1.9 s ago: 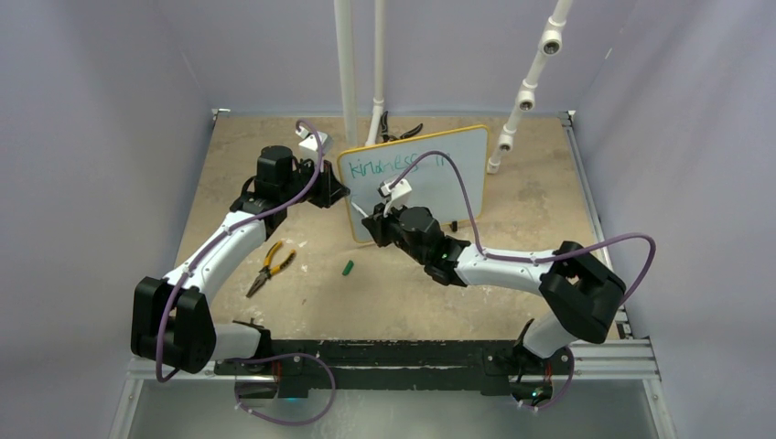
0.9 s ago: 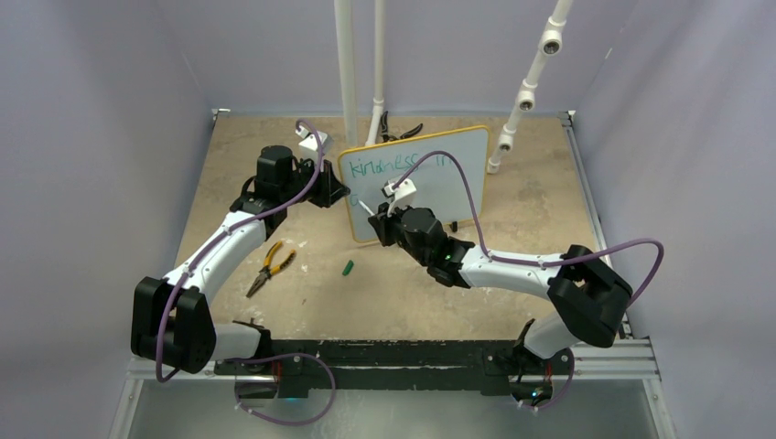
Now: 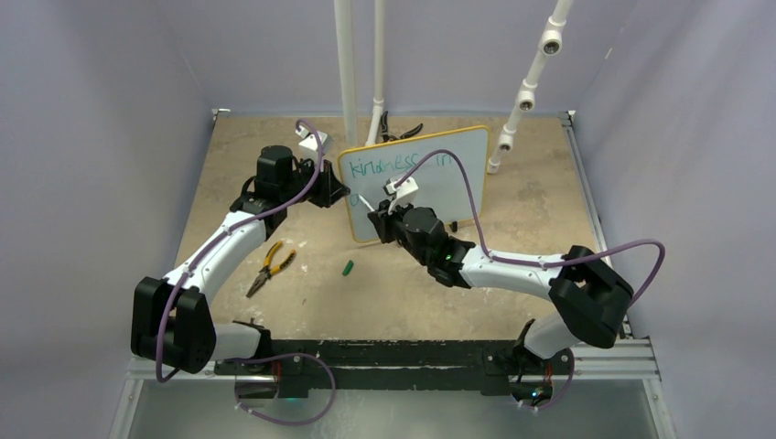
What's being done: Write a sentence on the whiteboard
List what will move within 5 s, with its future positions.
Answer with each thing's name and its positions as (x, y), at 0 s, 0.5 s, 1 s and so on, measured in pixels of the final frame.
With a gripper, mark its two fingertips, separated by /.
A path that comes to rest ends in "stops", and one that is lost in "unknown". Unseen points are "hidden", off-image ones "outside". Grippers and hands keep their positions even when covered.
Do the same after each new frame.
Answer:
white marker pen: (371, 209) (371, 210) (373, 214) (375, 217) (382, 215) (384, 214) (377, 212) (372, 213) (377, 217) (390, 216) (386, 213)
robot's right gripper: (372, 211)/(373, 210) (372, 213)/(373, 212) (375, 219)/(376, 218) (375, 220)/(376, 219) (383, 222)/(384, 221) (384, 218)/(385, 217) (378, 211)/(379, 210) (371, 215)/(372, 214) (377, 218)/(378, 218) (389, 219)/(390, 218) (385, 215)/(386, 215)

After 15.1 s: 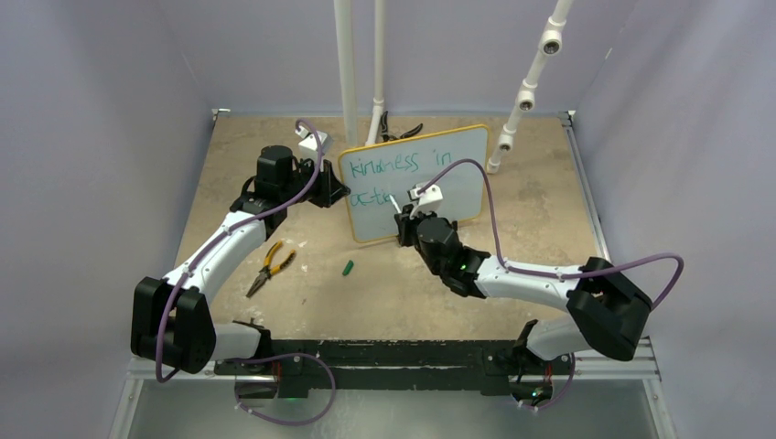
white marker pen: (399, 211) (405, 209) (406, 214) (406, 215) (406, 213) (407, 210) (409, 210) (411, 212) (413, 212) (424, 210) (430, 206)
robot's right gripper: (398, 213)/(400, 212) (404, 210)/(406, 210) (405, 216)/(407, 216) (406, 217)/(407, 217) (405, 214)/(406, 213) (407, 212)/(409, 211) (410, 211)/(411, 211) (410, 213)/(411, 213) (412, 214)/(413, 214) (420, 212)/(422, 212) (428, 209)/(429, 209)

